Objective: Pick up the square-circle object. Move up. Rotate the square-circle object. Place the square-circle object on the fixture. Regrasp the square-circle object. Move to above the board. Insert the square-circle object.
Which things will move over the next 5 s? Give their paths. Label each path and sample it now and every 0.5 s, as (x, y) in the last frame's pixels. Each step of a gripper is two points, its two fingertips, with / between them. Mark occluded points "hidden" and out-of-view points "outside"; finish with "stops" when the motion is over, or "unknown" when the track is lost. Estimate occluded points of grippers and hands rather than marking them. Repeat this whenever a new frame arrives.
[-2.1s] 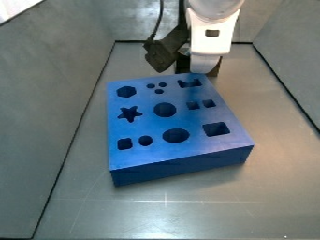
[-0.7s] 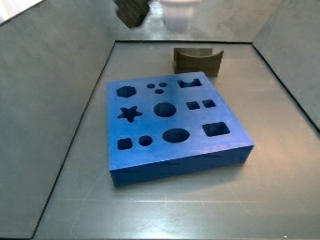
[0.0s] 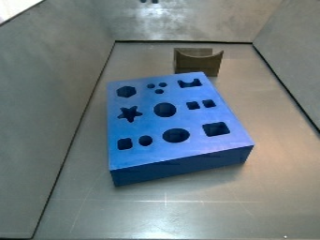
light blue square-circle peg: (150, 1) (150, 5) (147, 9) (146, 10) (144, 11) (142, 12) (141, 13) (139, 14) (139, 28) (141, 44) (141, 47)
gripper: outside outside outside outside outside outside outside outside (132, 4)/(148, 5) (134, 29)/(149, 30) (135, 30)/(149, 30)

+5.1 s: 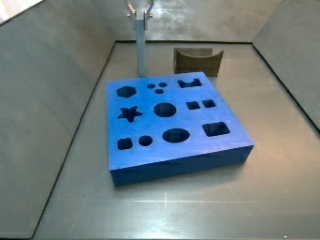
gripper: (135, 30)/(149, 30) (128, 30)/(156, 30) (124, 13)/(159, 12) (122, 3)/(158, 1) (124, 4)/outside (127, 6)/outside (132, 7)/outside (138, 7)/outside (145, 7)/outside (150, 6)/outside (155, 5)/outside

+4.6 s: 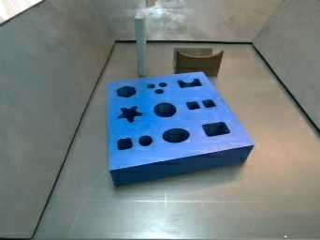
light blue square-circle peg: (141, 47) (141, 47) (141, 47) (141, 47) (140, 47) (146, 33) (153, 17) (156, 8) (152, 7) (152, 9) (151, 14)
gripper: (152, 6)/outside (155, 4)/outside (157, 3)/(123, 2) (156, 11)/(122, 10) (157, 34)/(125, 33) (155, 22)/(140, 22) outside outside outside outside outside

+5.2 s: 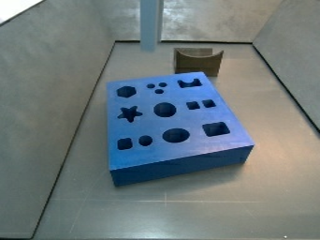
light blue square-circle peg: (150, 17) (146, 31) (136, 46) (133, 65) (134, 86) (130, 96) (135, 96) (130, 97) (125, 99) (132, 109) (133, 125)
gripper: outside (164, 12)/(142, 8) (154, 32)/(134, 25) (144, 60)/(135, 48) (143, 86)/(140, 72) (137, 93)/(133, 79) (145, 93)/(142, 79) (134, 95)/(132, 80) (133, 95)/(129, 80) (142, 107)/(137, 91) (142, 123)/(137, 107)

